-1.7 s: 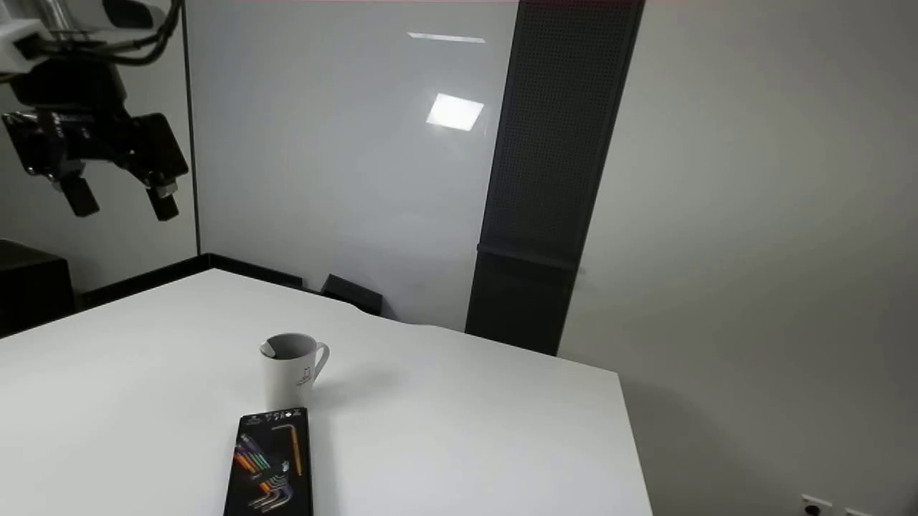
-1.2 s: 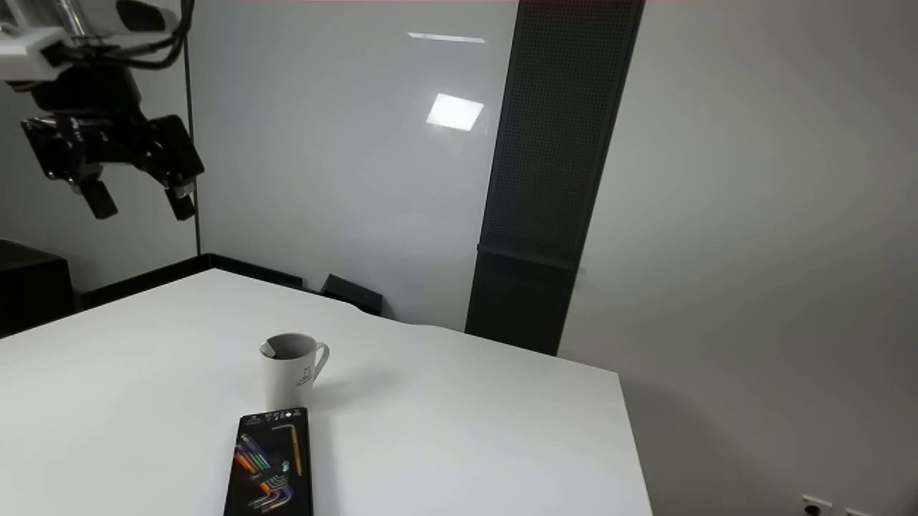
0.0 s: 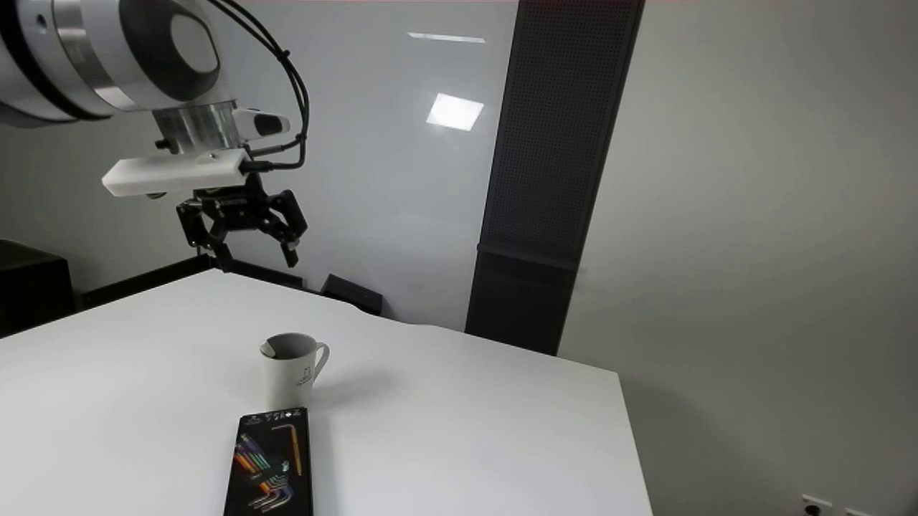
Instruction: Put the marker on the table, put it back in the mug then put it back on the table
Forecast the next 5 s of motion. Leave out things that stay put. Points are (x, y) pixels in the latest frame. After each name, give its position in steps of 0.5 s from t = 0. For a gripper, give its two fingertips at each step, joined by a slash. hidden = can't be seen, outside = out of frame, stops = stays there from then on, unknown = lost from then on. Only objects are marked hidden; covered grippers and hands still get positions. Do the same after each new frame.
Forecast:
marker pen: (284, 370) (284, 370) (284, 370) (284, 370) (284, 370) (284, 370) (286, 370) (295, 354) (310, 317) (341, 301) (393, 340)
gripper: (292, 263)/(233, 268) (287, 285)/(231, 293) (279, 312)/(224, 319) (288, 323)/(236, 328) (286, 335)/(234, 338) (278, 343)/(245, 344) (272, 344)/(258, 345) (290, 324)/(277, 324) (306, 283)/(293, 284) (335, 256)/(322, 257) (394, 295)/(380, 295)

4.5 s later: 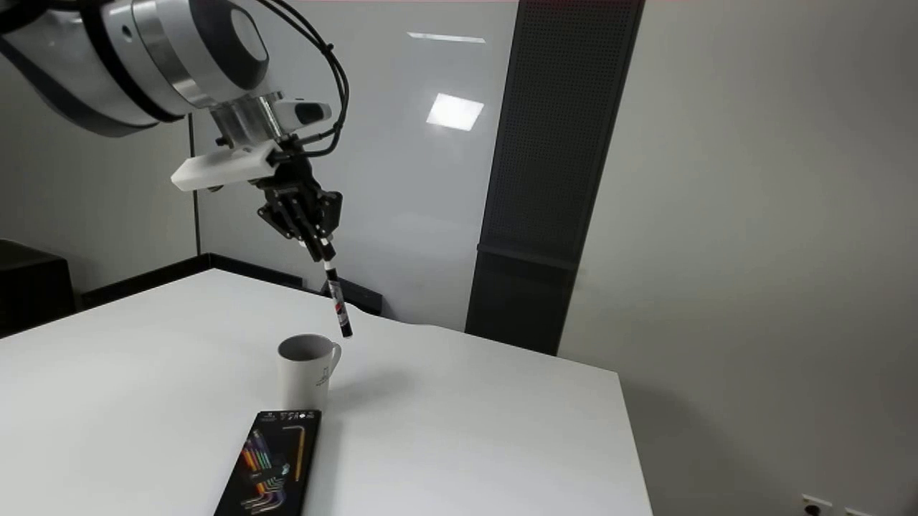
marker pen: (337, 298) (389, 337) (388, 421) (382, 509) hidden hidden hidden hidden hidden hidden hidden
gripper: (332, 256)/(319, 257) (390, 290)/(376, 291) (416, 379)/(403, 374) (393, 498)/(383, 483) outside (410, 474)/(378, 439) (371, 446)/(338, 401) (342, 493)/(315, 433) (342, 499)/(314, 438) outside/(332, 460) outside/(349, 512)

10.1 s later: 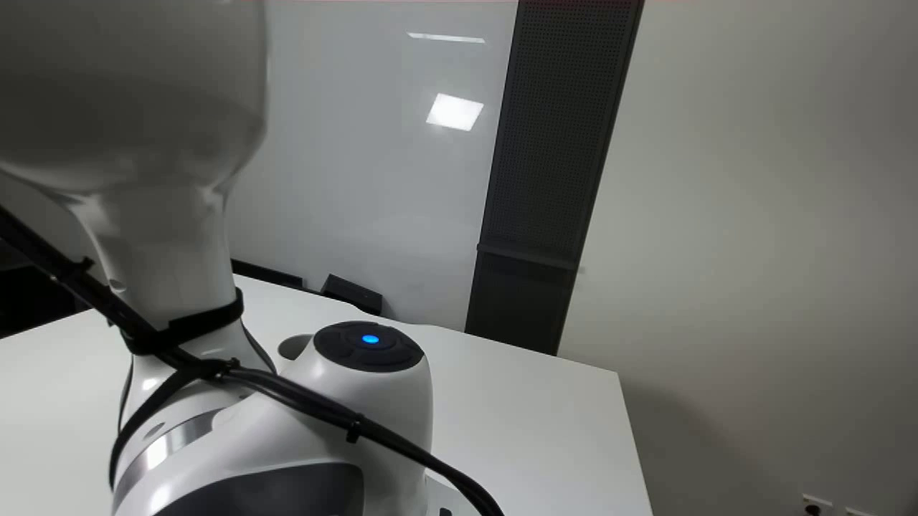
marker pen: hidden hidden hidden hidden hidden hidden (336, 383) (321, 357) (304, 328) (291, 323) (304, 354)
gripper: outside outside outside outside (380, 510)/(377, 488) (337, 422)/(344, 402) (304, 377)/(317, 360) (294, 346)/(306, 331) (277, 324)/(287, 311) (262, 317)/(272, 305) (272, 343)/(283, 331)

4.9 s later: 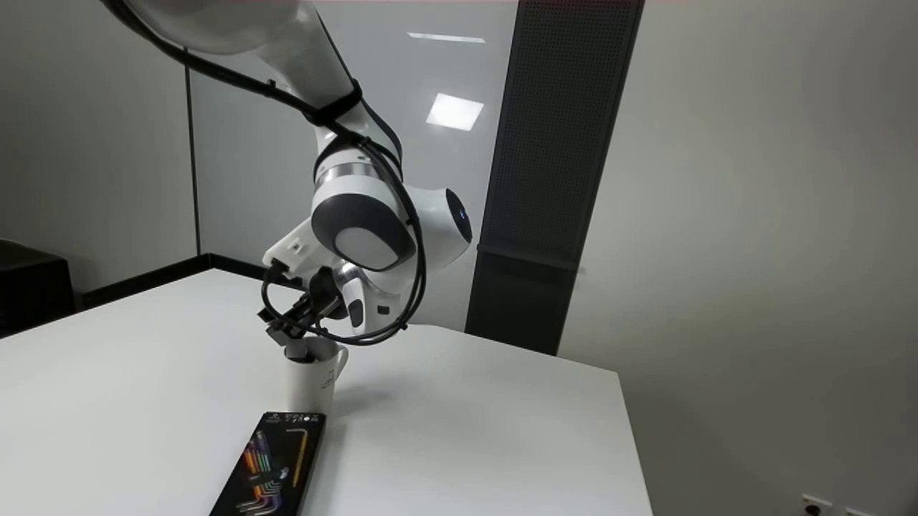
marker pen: (303, 351) (313, 371) stops
gripper: (270, 340)/(281, 328) (274, 359)/(291, 339) (279, 371)/(297, 334) (315, 378)/(314, 341) (343, 376)/(326, 342) (337, 370)/(317, 340) (314, 361)/(294, 330) (306, 361)/(285, 330) (304, 367)/(284, 337) stops

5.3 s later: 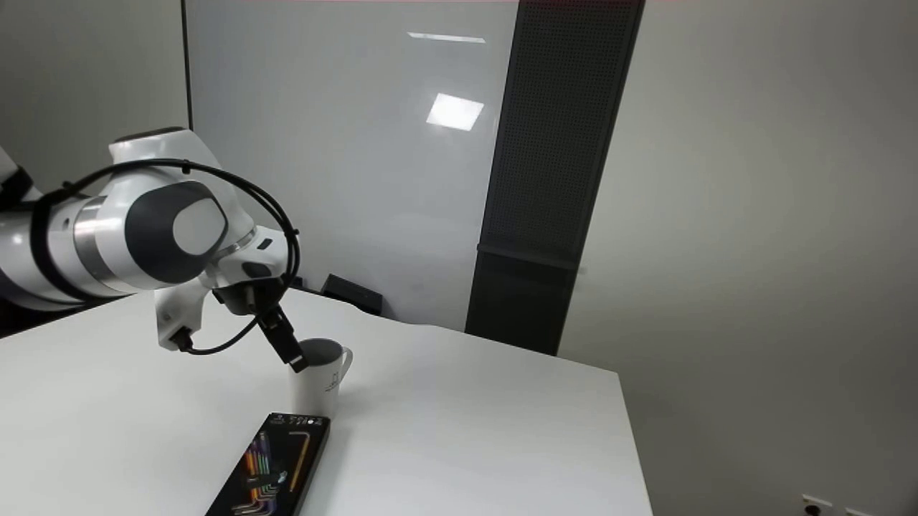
marker pen: (314, 378) (316, 378) (320, 374) (322, 368) (321, 350) (312, 321) (293, 310) (237, 327) (166, 376) (144, 420) (138, 436)
gripper: (302, 365)/(286, 335) (304, 360)/(293, 339) (306, 353)/(301, 344) (308, 347)/(303, 338) (312, 322)/(307, 314) (302, 295)/(296, 287) (288, 279)/(281, 272) (236, 290)/(230, 283) (164, 335)/(159, 328) (153, 381)/(148, 374) (168, 387)/(162, 382)

